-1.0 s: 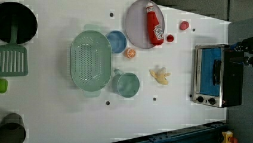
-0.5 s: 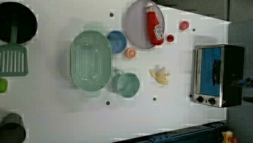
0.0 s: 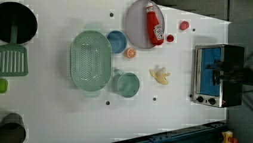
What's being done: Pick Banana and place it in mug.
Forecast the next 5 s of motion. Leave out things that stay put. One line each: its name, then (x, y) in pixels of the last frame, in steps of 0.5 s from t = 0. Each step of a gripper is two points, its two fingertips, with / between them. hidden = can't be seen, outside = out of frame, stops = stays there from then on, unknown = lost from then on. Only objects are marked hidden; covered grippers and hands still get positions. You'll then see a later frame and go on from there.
peeled plush banana: (161, 76) (161, 76) (161, 76) (161, 75) (164, 75) (189, 84) (203, 74) (167, 90) (146, 88) (135, 91) (126, 85)
robot gripper: (208, 67)/(217, 77) (171, 82)/(176, 81) (163, 79)/(167, 80) (159, 77)/(163, 77) (160, 76)/(163, 76) (184, 84)/(186, 84) (196, 74)/(199, 75) (160, 90)/(164, 90) (139, 87)/(143, 87) (129, 90)/(134, 91) (134, 82)/(140, 83)

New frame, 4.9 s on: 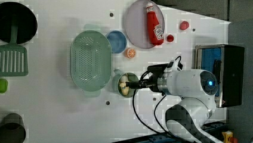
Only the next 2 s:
robot gripper: (126, 84)/(131, 85) (159, 75)/(166, 77) (193, 69)/(200, 70) (228, 70)/(232, 71) (245, 70)/(249, 71)

